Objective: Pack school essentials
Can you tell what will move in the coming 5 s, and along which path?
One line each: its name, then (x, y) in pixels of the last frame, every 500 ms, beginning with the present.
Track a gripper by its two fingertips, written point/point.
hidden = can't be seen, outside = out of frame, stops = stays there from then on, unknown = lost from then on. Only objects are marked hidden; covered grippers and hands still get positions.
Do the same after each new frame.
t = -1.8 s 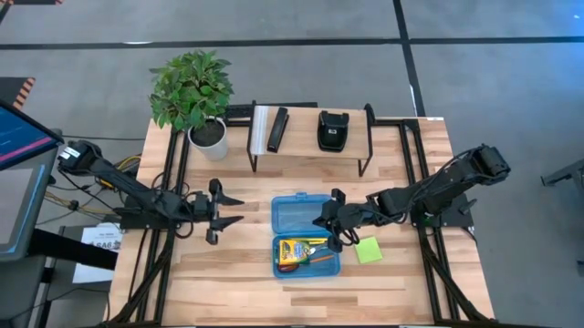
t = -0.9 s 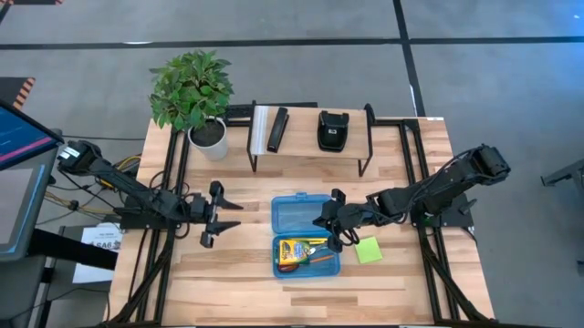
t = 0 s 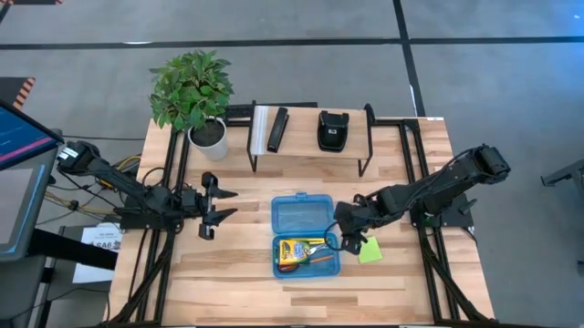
robot's right gripper: (341, 238)/(344, 226) (361, 247)/(365, 235) (361, 249)/(365, 236) (362, 249)/(365, 237) (364, 257)/(366, 243) (366, 263)/(368, 245) (370, 269)/(370, 251) (371, 266)/(370, 250) (370, 258)/(370, 254) (366, 254)/(366, 254) (364, 249)/(364, 248)

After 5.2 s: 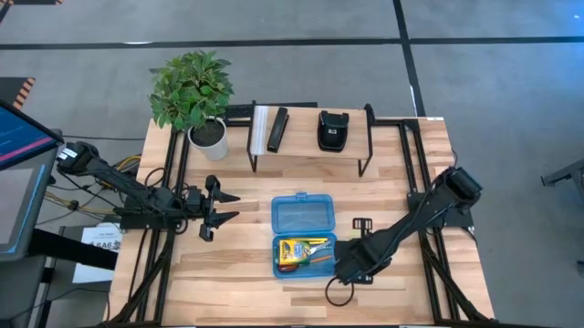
robot's right gripper: (358, 247)/(358, 247) (350, 243)/(350, 243) (350, 241)/(350, 241) (349, 243)/(349, 242) (348, 246)/(348, 241) (349, 253)/(350, 241) (354, 262)/(355, 245) (360, 262)/(361, 245) (359, 262)/(361, 243) (360, 264)/(361, 242) (359, 268)/(360, 245)

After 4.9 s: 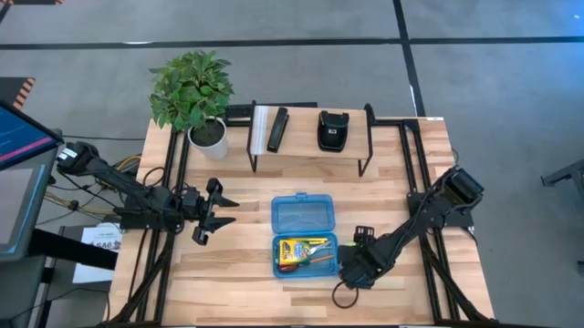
green sticky note pad: (357, 254) (357, 254) (357, 256) (357, 251) (352, 245) (335, 244) (323, 245) (322, 254) (323, 258) stops
robot's right gripper: (356, 267)/(358, 244) (364, 268)/(364, 245) (364, 263)/(363, 252) (361, 258)/(361, 257) (361, 252)/(361, 252) (347, 248)/(347, 248) (331, 251)/(331, 251) (330, 264)/(330, 261) (316, 255)/(317, 240) (320, 231)/(322, 221) (318, 220)/(319, 212)

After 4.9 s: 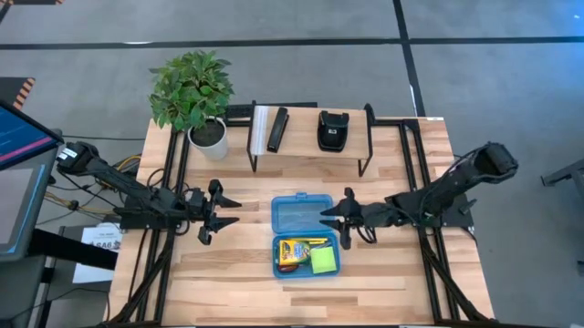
green sticky note pad: (323, 260) (323, 260) (323, 260) (323, 260) (323, 260) (323, 260) (316, 260) (310, 259) stops
blue plastic pencil box: (305, 236) (305, 236) (305, 236) (305, 236) (305, 236) (305, 236) (301, 233) (297, 230) (295, 233) (294, 241) (293, 247)
robot's left gripper: (242, 206)/(240, 218) (243, 208)/(241, 220) (244, 208)/(243, 220) (240, 202)/(243, 211) (249, 212)/(250, 212) (266, 214)/(266, 214) (273, 209)/(273, 209) (271, 201)/(271, 201) (271, 202)/(271, 202) (270, 208)/(270, 208) (266, 233)/(266, 233)
robot's right gripper: (320, 221)/(321, 213) (311, 216)/(313, 209) (319, 217)/(320, 210) (333, 208)/(334, 204) (344, 210)/(344, 210) (342, 209)/(342, 209) (331, 211)/(331, 210) (328, 208)/(328, 208) (322, 203)/(322, 203) (317, 216)/(317, 216) (313, 238)/(313, 237)

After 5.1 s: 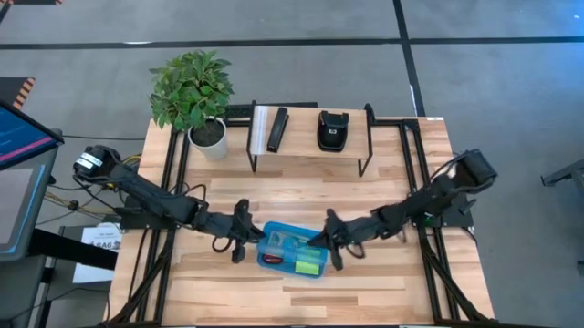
green sticky note pad: (308, 261) (308, 259) (308, 258) (308, 258) (308, 258) (308, 253) (308, 247) stops
robot's left gripper: (266, 236)/(266, 236) (261, 246)/(261, 246) (268, 261)/(268, 261) (268, 262)/(268, 262) (266, 262)/(266, 262) (269, 257)/(269, 257) (270, 253)/(270, 253) (266, 243)/(266, 243) (247, 212)/(247, 212) (225, 197)/(225, 197) (220, 195)/(220, 195)
robot's right gripper: (308, 242)/(308, 242) (296, 263)/(296, 262) (299, 269)/(299, 269) (303, 271)/(303, 270) (307, 269)/(307, 268) (307, 259)/(307, 259) (307, 255)/(307, 254) (308, 242)/(308, 241) (323, 211)/(323, 210) (343, 194)/(343, 193) (357, 187)/(357, 186)

